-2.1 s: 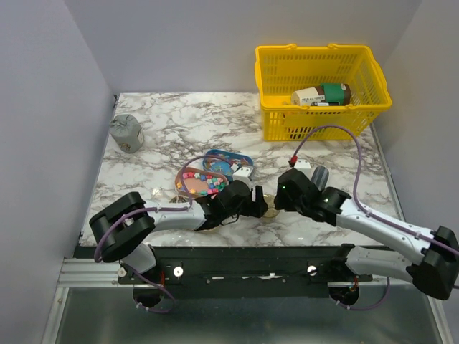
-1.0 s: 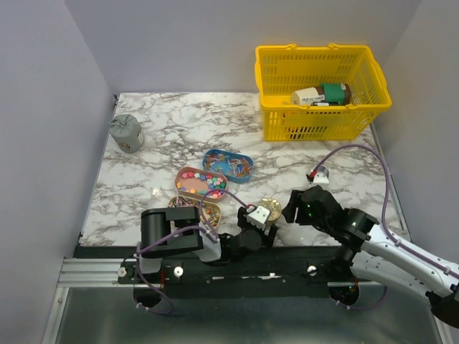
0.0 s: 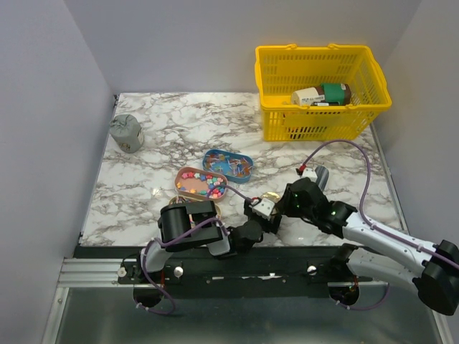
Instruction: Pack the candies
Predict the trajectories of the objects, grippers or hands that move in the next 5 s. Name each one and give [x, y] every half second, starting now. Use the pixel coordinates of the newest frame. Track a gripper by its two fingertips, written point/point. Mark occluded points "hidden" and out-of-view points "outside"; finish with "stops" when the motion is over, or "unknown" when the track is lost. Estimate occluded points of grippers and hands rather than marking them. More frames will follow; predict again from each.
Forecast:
robot's right gripper: [277, 205]/[282, 206] [275, 201]/[286, 201] [277, 198]/[284, 198] [280, 199]/[284, 199] [284, 209]/[285, 210] [285, 205]/[291, 206] [285, 195]/[291, 196] [278, 193]/[285, 193] [281, 193]/[282, 193] [284, 205]/[284, 205] [283, 200]/[295, 202]

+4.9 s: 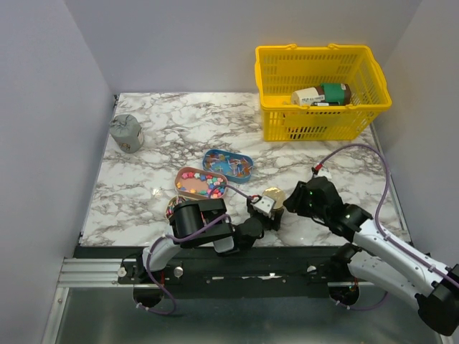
robot's right gripper: [284, 202]/[294, 204] [282, 192]/[285, 192] [283, 191]/[283, 191] [288, 209]/[288, 209] [284, 197]/[296, 199] [282, 193]/[284, 193] [287, 196]/[287, 196] [288, 205]/[288, 205] [288, 204]/[299, 206] [286, 195]/[288, 195] [288, 195]/[288, 195]

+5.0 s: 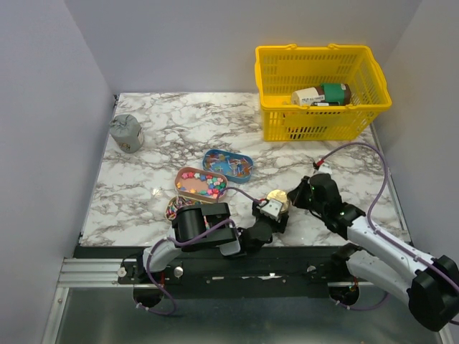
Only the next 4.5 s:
robot's left gripper: [267, 204]/[284, 212] [266, 204]/[284, 212] [267, 203]/[284, 211] [267, 203]/[284, 212] [267, 203]/[284, 212] [267, 203]/[284, 211] [264, 205]/[283, 215] [257, 209]/[277, 220] [230, 207]/[252, 214] [196, 193]/[219, 192]
robot's right gripper: [288, 195]/[288, 195] [288, 206]/[288, 206] [292, 200]/[302, 203] [289, 196]/[291, 197] [290, 198]/[290, 198] [290, 202]/[290, 202] [288, 205]/[297, 208] [288, 198]/[306, 203] [297, 196]/[318, 201] [297, 196]/[318, 203]

